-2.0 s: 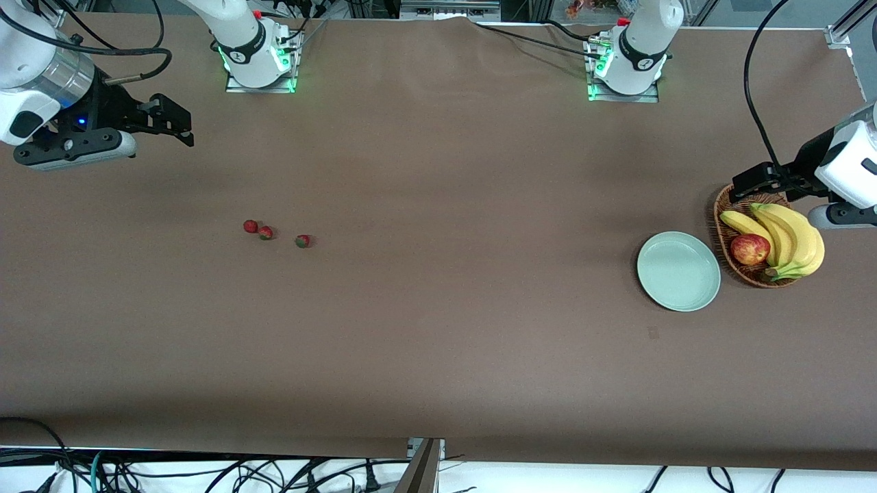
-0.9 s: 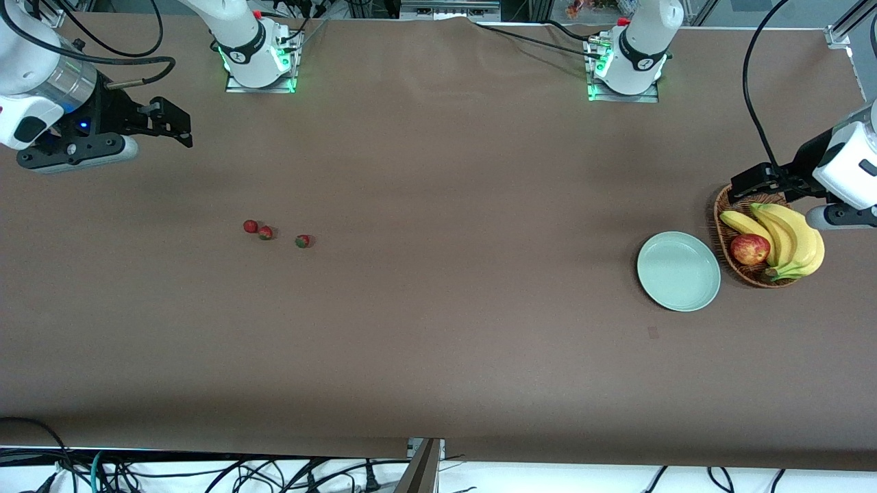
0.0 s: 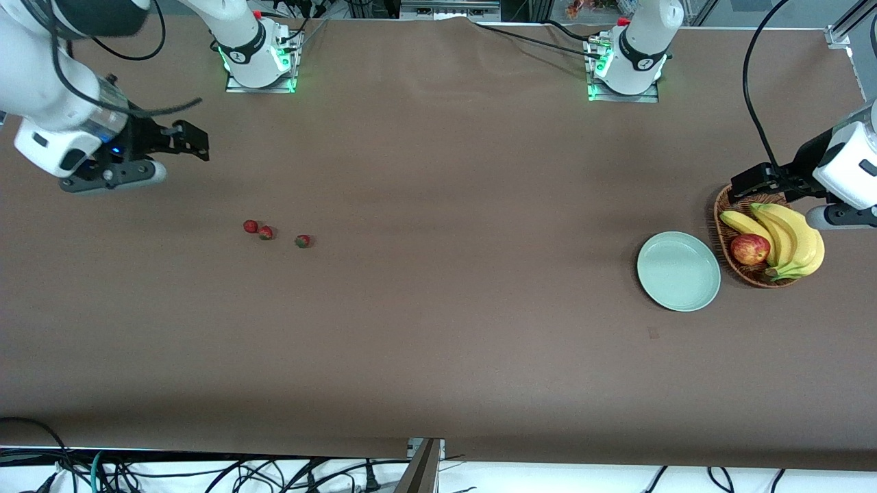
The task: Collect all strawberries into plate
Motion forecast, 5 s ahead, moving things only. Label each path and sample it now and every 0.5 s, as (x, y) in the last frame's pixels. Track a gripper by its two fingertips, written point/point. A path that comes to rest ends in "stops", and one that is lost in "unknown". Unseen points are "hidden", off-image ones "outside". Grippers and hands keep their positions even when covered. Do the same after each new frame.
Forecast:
robot's right gripper: (154, 165)/(204, 156) (202, 196)/(244, 190) (237, 221)/(272, 216) (249, 229)/(281, 222) (251, 236)/(283, 226) (252, 239)/(276, 229) (253, 239)/(272, 231) (261, 236)/(272, 231) (259, 237)/(271, 233) (294, 247)/(307, 243) (375, 230)/(388, 229)

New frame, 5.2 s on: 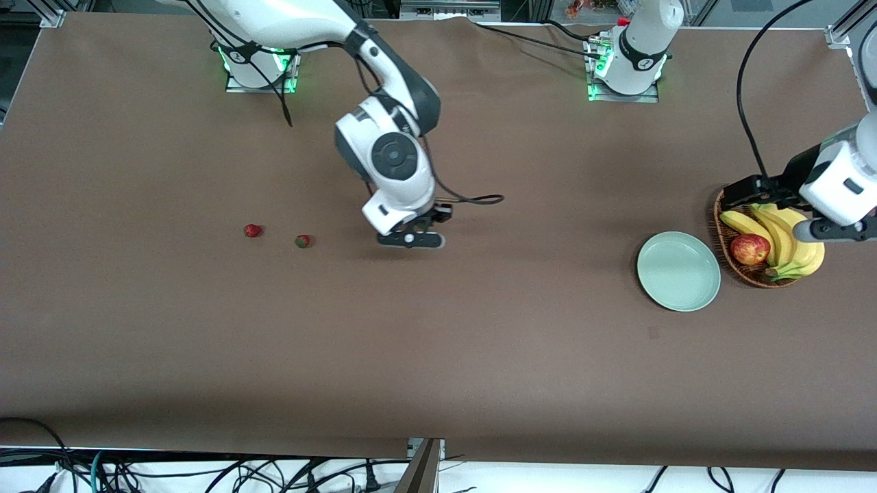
robot's left gripper: (721, 206)/(773, 203) (683, 250)/(727, 247) (623, 280)/(662, 279) (577, 271)/(614, 273) (575, 263)/(612, 265) (562, 253)/(599, 257) (554, 223)/(589, 228) (550, 194)/(584, 198) (527, 177)/(560, 179) (533, 179)/(557, 180) (537, 178)/(553, 180)
robot's right gripper: (417, 222)/(430, 222) (487, 224)/(499, 227) (497, 219)/(521, 227) (451, 215)/(482, 227) (372, 233)/(409, 236) (303, 253)/(337, 248) (290, 246)/(323, 241) (286, 243)/(313, 238) (293, 239)/(312, 237) (299, 240)/(311, 238) (318, 245)/(330, 244)

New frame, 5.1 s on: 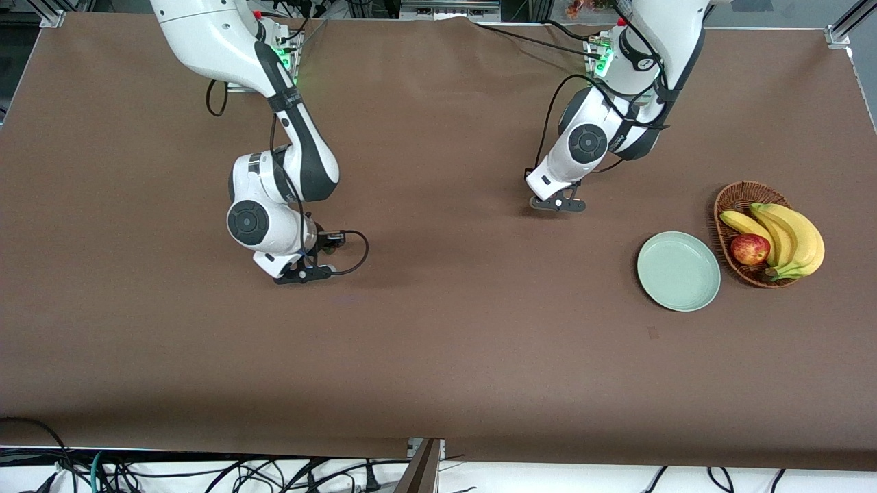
strawberry with green top: hidden hidden hidden hidden (514, 285) (522, 305) (526, 307) hidden hidden hidden hidden
robot's left gripper: (537, 178)/(552, 180) (548, 188)/(562, 191) (593, 232)/(608, 236) (648, 253)/(662, 260) (667, 259)/(686, 269) (609, 262)/(642, 276) (540, 279)/(575, 285) (503, 291)/(537, 297) (509, 298)/(537, 303) (518, 301)/(530, 303) (562, 308)/(574, 311)
robot's right gripper: (324, 245)/(336, 244) (375, 239)/(387, 239) (435, 236)/(446, 239) (496, 220)/(509, 225) (500, 218)/(524, 230) (416, 238)/(451, 250) (312, 258)/(349, 256) (252, 248)/(288, 239) (233, 240)/(267, 231) (239, 233)/(265, 225) (246, 231)/(263, 226)

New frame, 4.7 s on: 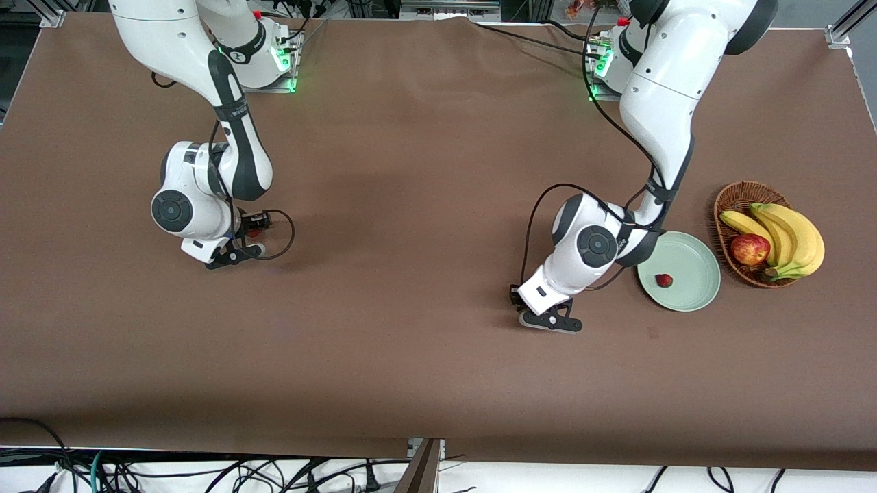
red strawberry: (255, 231) (255, 231) (286, 232) (356, 233) (425, 234) (471, 238) (496, 240) (496, 240) hidden hidden hidden
robot's left gripper: (523, 302)/(534, 304) (614, 303)/(626, 308) (680, 282)/(690, 290) (684, 258)/(697, 270) (671, 261)/(701, 283) (649, 282)/(684, 301) (609, 280)/(643, 294) (544, 273)/(580, 279) (489, 252)/(526, 253) (477, 235)/(511, 237) (486, 233)/(506, 235)
robot's right gripper: (243, 231)/(264, 225) (248, 231)/(261, 227) (256, 238)/(269, 234) (328, 240)/(341, 237) (422, 232)/(435, 233) (490, 231)/(505, 236) (467, 232)/(498, 245) (392, 227)/(430, 237) (283, 203)/(327, 211) (223, 165)/(269, 168) (158, 164)/(208, 162)

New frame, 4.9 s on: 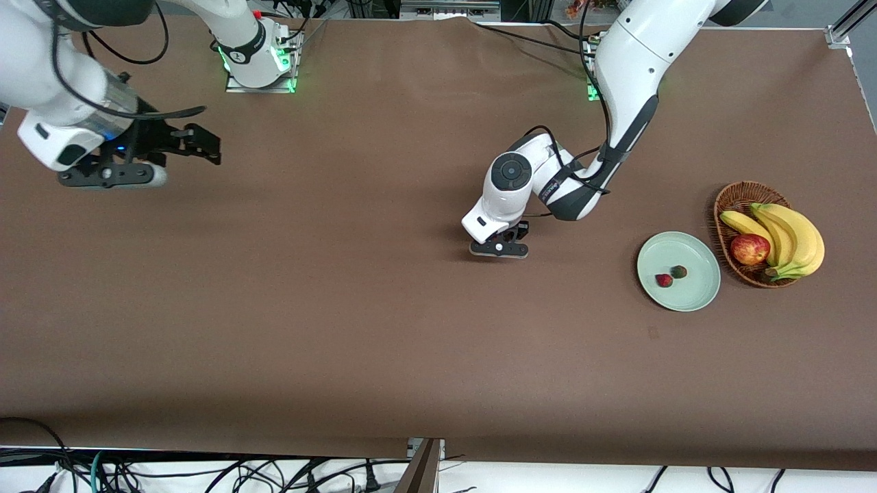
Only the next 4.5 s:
robot's left gripper: (483, 233)/(508, 234) (495, 240)/(508, 240) (552, 254)/(566, 255) (656, 256)/(669, 261) (669, 242)/(681, 248) (667, 244)/(700, 257) (664, 247)/(708, 252) (701, 206)/(753, 206) (718, 189)/(770, 188) (716, 193)/(767, 191)
robot's right gripper: (169, 162)/(219, 160) (144, 169)/(196, 165) (139, 182)/(192, 176) (123, 185)/(177, 179) (124, 200)/(178, 194) (123, 214)/(176, 210) stops

